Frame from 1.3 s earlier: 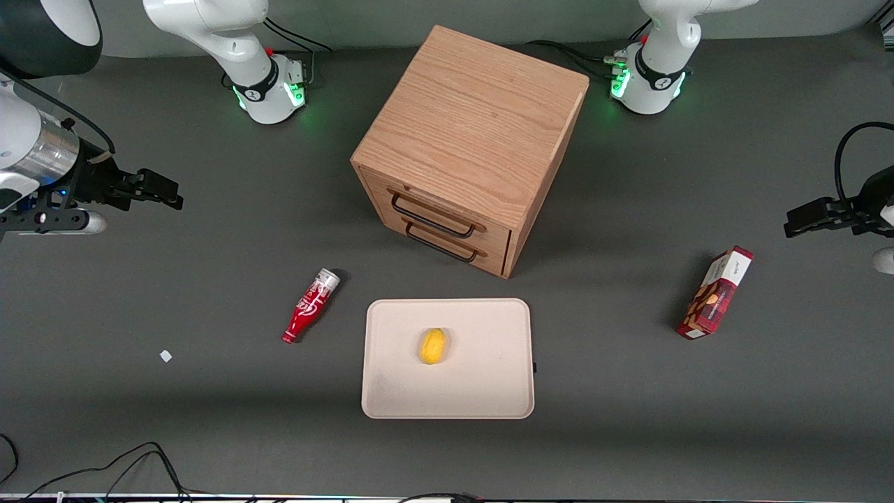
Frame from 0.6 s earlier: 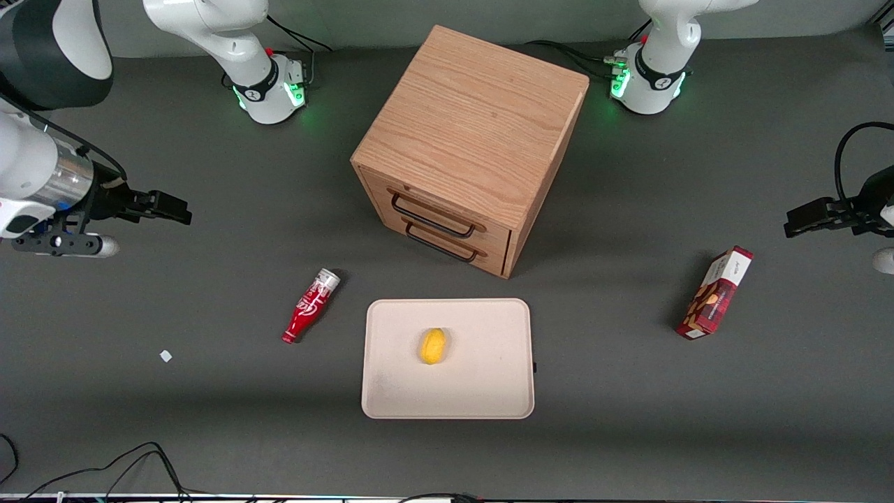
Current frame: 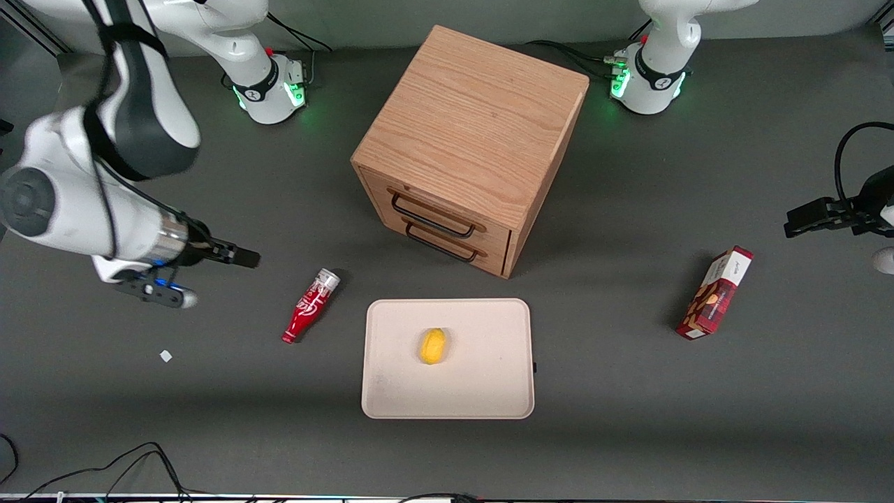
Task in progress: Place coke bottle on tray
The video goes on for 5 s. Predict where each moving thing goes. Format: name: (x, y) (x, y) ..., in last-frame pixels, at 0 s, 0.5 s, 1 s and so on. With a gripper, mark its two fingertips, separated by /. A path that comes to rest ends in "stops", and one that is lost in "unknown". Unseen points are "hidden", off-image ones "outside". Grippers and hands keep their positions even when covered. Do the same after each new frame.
red coke bottle: (311, 305) (311, 305) (311, 305) (311, 305) (311, 305) (311, 305) (311, 304) (297, 289) (284, 274) (276, 264) (310, 290)
gripper: (216, 249)/(257, 261) (270, 277)/(305, 293) (289, 293)/(320, 310) (295, 296)/(324, 313) (296, 296)/(325, 314) (300, 298)/(323, 313) (303, 301)/(320, 311) (303, 301)/(320, 312) (290, 293)/(308, 304) (259, 251)/(281, 263) (259, 258)/(281, 269)

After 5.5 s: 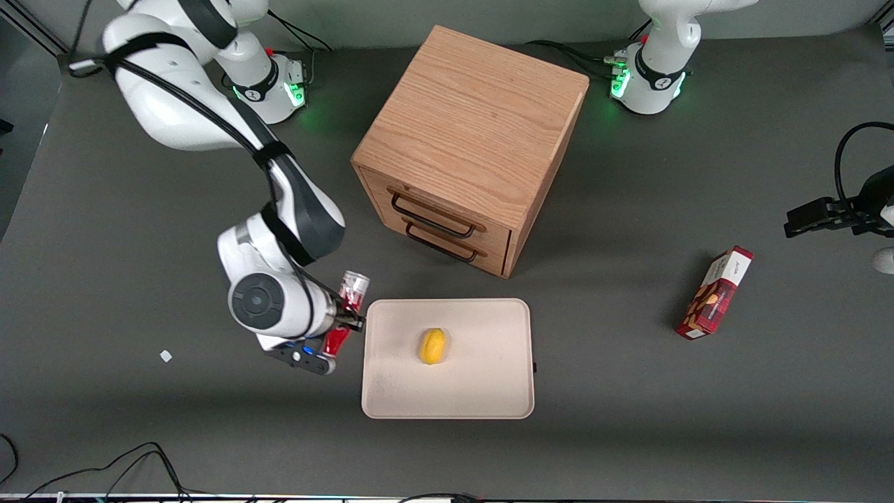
red coke bottle: (344, 316) (362, 343) (375, 357) (381, 356) (387, 355) (390, 355) stops
gripper: (334, 311)/(357, 319) (354, 347)/(377, 350) (364, 355)/(386, 355) (369, 354)/(391, 353) (364, 356)/(401, 354) (360, 358)/(398, 356) (360, 358)/(398, 357) (337, 339)/(378, 340) (267, 283)/(311, 285) (177, 222)/(225, 220) (132, 197)/(181, 197)

